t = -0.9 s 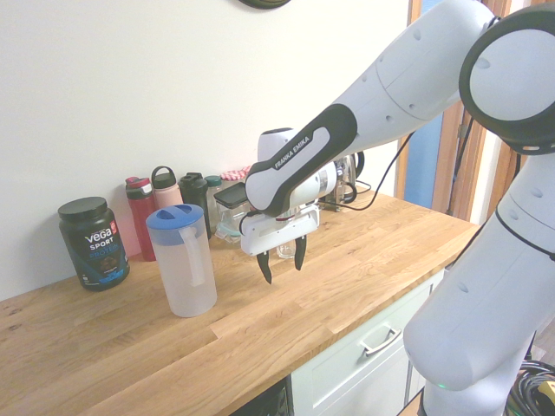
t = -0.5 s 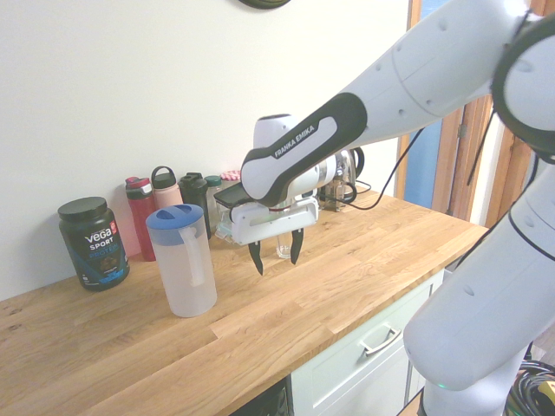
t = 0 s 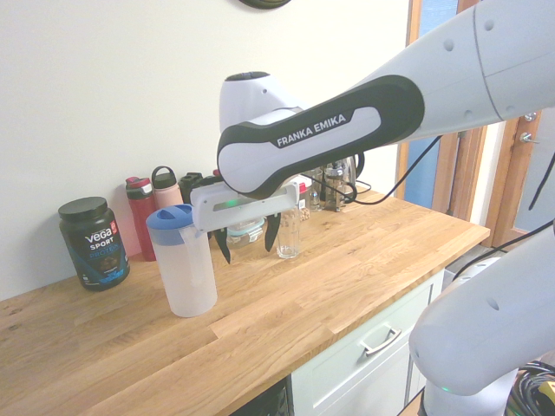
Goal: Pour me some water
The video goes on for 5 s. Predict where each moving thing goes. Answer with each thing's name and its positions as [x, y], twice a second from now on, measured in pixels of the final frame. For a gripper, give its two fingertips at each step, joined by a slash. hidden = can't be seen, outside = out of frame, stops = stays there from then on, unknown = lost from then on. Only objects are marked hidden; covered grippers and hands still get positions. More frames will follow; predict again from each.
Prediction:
translucent pitcher with blue lid: [183, 261] [183, 261] [183, 261] [186, 259] [190, 257] [193, 254] [239, 241] [295, 224] [320, 207] [317, 192] [319, 185]
robot gripper: [229, 263]/[268, 251] [175, 250]/[218, 238] [168, 258]/[205, 247] [175, 258]/[205, 247] [185, 255]/[208, 243] [195, 251]/[210, 239] [251, 233]/[261, 223] [318, 211]/[325, 205] [345, 191]/[351, 186] [337, 175]/[340, 171] [330, 166]/[335, 164]

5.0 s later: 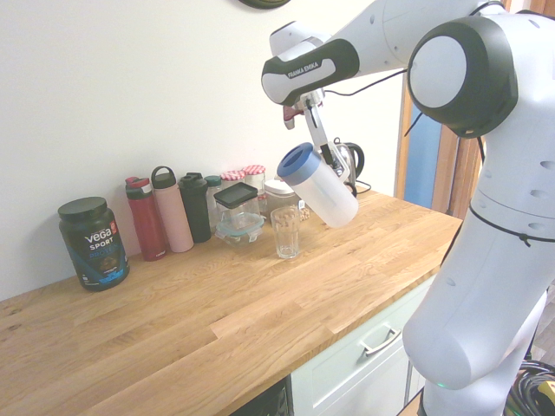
translucent pitcher with blue lid: [319, 185] [333, 196] [333, 200] [327, 197] [328, 183] [328, 187] [328, 198] [310, 209] [254, 220] [216, 236] [179, 252]
robot gripper: [330, 166]/[335, 164] [339, 175]/[342, 171] [336, 180]/[341, 177] [331, 176]/[336, 172] [343, 163]/[347, 159] [349, 172]/[354, 168] [349, 188]/[356, 182] [326, 206]/[338, 195] [269, 222]/[282, 210] [228, 238]/[241, 226] [187, 253]/[199, 243]

